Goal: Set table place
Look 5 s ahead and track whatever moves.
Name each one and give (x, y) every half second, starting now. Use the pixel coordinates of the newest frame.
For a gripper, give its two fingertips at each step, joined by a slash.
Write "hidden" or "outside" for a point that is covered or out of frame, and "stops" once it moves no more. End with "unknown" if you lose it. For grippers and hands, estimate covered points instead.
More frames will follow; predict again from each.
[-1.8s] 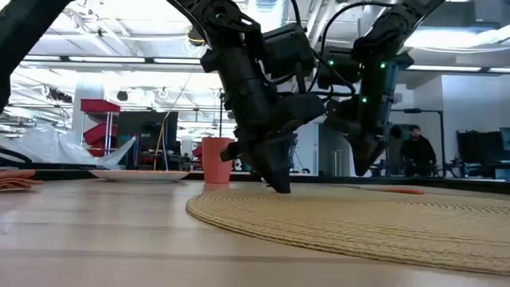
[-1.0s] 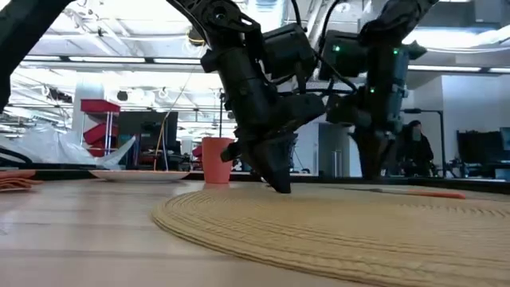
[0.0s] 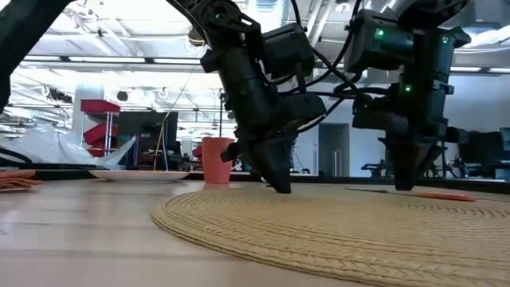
round woven placemat: (359, 233) (356, 233) (355, 233) (355, 233) (352, 231) (344, 231) (337, 231) (332, 226) (328, 221) (319, 218) (307, 214)
knife with orange handle: (421, 195) (439, 200) (449, 203) (451, 203) (443, 203) (436, 203) (432, 203) (418, 204) (406, 205) (388, 202) (368, 200)
left gripper: (286, 193)/(283, 191) (290, 193)/(287, 191) (293, 193)/(290, 191) (294, 193)/(291, 191) (280, 179)/(277, 176) (251, 167)/(247, 165) (220, 185)/(217, 183) (215, 189)/(212, 187) (211, 192)/(208, 190) (199, 175)/(196, 173) (181, 140)/(178, 138)
right gripper: (401, 191)/(406, 190) (427, 196)/(434, 195) (442, 199)/(449, 198) (446, 200)/(453, 199) (452, 201)/(460, 200) (453, 201)/(461, 200) (446, 202)/(454, 202) (445, 204)/(453, 204) (447, 203)/(454, 203) (429, 181)/(436, 181) (353, 146)/(362, 147)

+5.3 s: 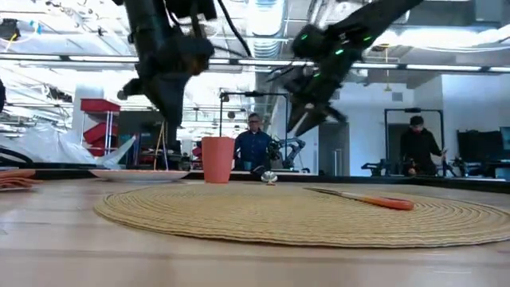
left gripper: (177, 126)/(174, 124) (168, 103)/(165, 102) (159, 81)/(156, 80) (158, 85)/(155, 83) (157, 87)/(154, 85) (157, 87)/(154, 86) (161, 89)/(157, 87) (206, 102)/(203, 101) (280, 124)/(277, 122) (290, 167)/(285, 165) (268, 163)/(262, 161)
right gripper: (288, 132)/(297, 136) (276, 152)/(288, 156) (264, 173)/(279, 175) (264, 178)/(273, 179) (273, 179)/(277, 179) (284, 170)/(287, 170) (284, 167)/(287, 167) (307, 117)/(310, 117) (343, 33)/(347, 32) (342, 21)/(345, 21) (340, 19)/(343, 19)

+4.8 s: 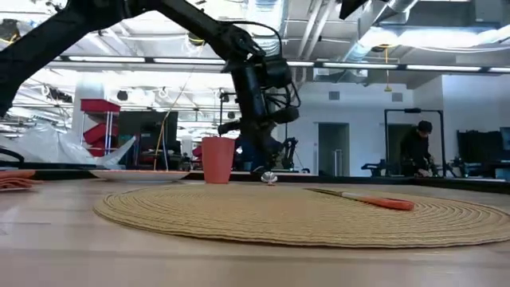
spoon with orange handle: (269, 179) (269, 179) (269, 179) (271, 179) (279, 179) (292, 181) stops
left gripper: (270, 169)/(265, 167) (265, 155)/(259, 153) (262, 175)/(256, 172) (261, 180)/(255, 178) (266, 181)/(260, 180) (264, 179)/(260, 178) (250, 118)/(246, 116) (239, 41)/(235, 39) outside outside outside
right gripper: (340, 19)/(343, 19) (339, 18)/(343, 18) (338, 14)/(341, 15) outside outside outside outside (332, 65)/(342, 65) (305, 111)/(318, 113) (295, 136)/(309, 138) (284, 162)/(297, 163)

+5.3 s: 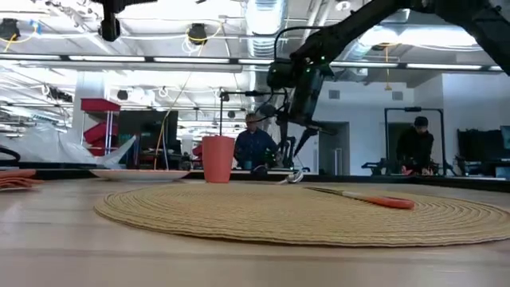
round woven placemat: (307, 214) (307, 214) (307, 214) (307, 214) (307, 214) (307, 214) (317, 216) (329, 219) (341, 222) stops
knife with orange handle: (368, 200) (368, 200) (368, 200) (368, 200) (368, 200) (368, 200) (381, 202) (396, 204) (412, 206) stops
spoon with orange handle: (292, 179) (292, 179) (292, 179) (292, 179) (292, 179) (292, 179) (297, 180) (304, 180) (311, 180) (345, 159) (380, 138)
left gripper: (158, 0)/(155, 0) (170, 40)/(168, 37) (168, 39)/(167, 36) (167, 45)/(167, 42) (165, 48)/(166, 46) (164, 51)/(164, 48) (163, 53)/(164, 50) (162, 55)/(163, 52) (161, 57)/(163, 54) (160, 65)/(162, 62) (159, 73)/(161, 70)
right gripper: (282, 155)/(294, 157) (275, 154)/(278, 155) (305, 148)/(312, 148) (301, 159)/(312, 160) (299, 167)/(310, 170) (296, 171)/(306, 173) (297, 174)/(304, 176) (298, 177)/(303, 178) (300, 180)/(302, 180) (341, 156)/(345, 156) (383, 132)/(387, 132)

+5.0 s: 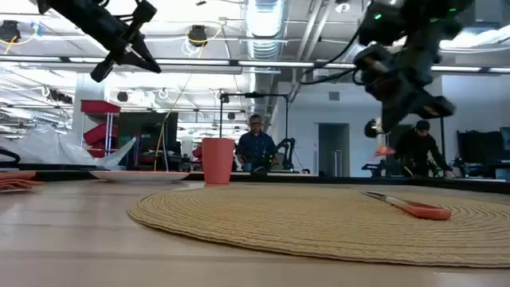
spoon with orange handle: (380, 138) (448, 182) (447, 186) (446, 188) (446, 190) (446, 191) (446, 195) stops
left gripper: (159, 73)/(161, 70) (170, 78)/(171, 76) (170, 78)/(172, 75) (171, 77)/(172, 75) (171, 77)/(172, 75) (171, 78)/(172, 76) (171, 77)/(172, 75) (186, 74)/(188, 72) (164, 131)/(161, 129) (144, 147)/(140, 143) (134, 167)/(130, 163)
right gripper: (383, 132)/(387, 132) (422, 166)/(428, 167) (416, 175)/(421, 176) (412, 181)/(418, 182) (413, 184)/(419, 184) (413, 184)/(420, 184) (403, 185)/(418, 187) (379, 158)/(390, 164) (368, 138)/(377, 144) (370, 136)/(378, 142) (371, 136)/(379, 142)

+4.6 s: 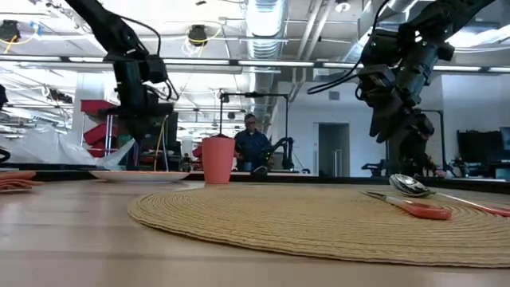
white and orange plate: (139, 175) (139, 175) (141, 174) (147, 167) (145, 176) (145, 176) (161, 177) (180, 177) (202, 178) (215, 179) (215, 179)
orange cup: (218, 159) (218, 159) (218, 159) (218, 159) (218, 159) (218, 159) (228, 160) (241, 160) (256, 161) (265, 161) (265, 161)
left gripper: (140, 147)/(137, 143) (133, 168)/(129, 165) (131, 171)/(125, 170) (135, 166)/(120, 167) (151, 173)/(135, 172) (135, 167)/(131, 167) (141, 172)/(130, 172) (155, 171)/(141, 172) (178, 163)/(168, 166) (191, 164)/(180, 166) (188, 172)/(171, 175)
right gripper: (371, 136)/(379, 143) (372, 135)/(380, 142) (375, 133)/(382, 140) (375, 132)/(382, 140) (368, 129)/(375, 136) (368, 130)/(375, 136) (368, 127)/(375, 135) stops

